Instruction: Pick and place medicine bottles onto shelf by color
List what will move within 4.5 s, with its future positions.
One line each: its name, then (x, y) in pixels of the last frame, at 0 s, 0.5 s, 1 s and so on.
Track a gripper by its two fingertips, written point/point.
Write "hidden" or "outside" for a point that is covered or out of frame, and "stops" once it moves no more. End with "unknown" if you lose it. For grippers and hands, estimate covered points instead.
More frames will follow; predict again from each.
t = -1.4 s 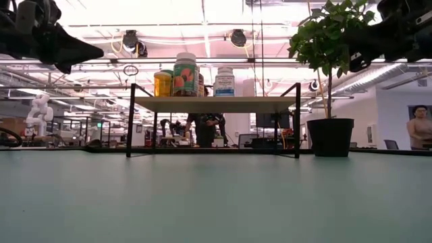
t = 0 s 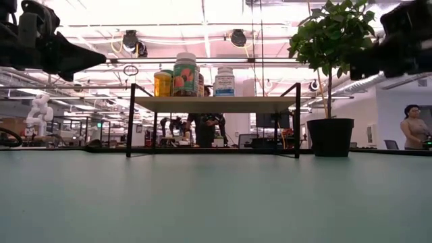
robot's right gripper: (344, 60)/(344, 60) (342, 34)/(342, 34) (353, 33)/(353, 33) (350, 28)/(350, 28) stops

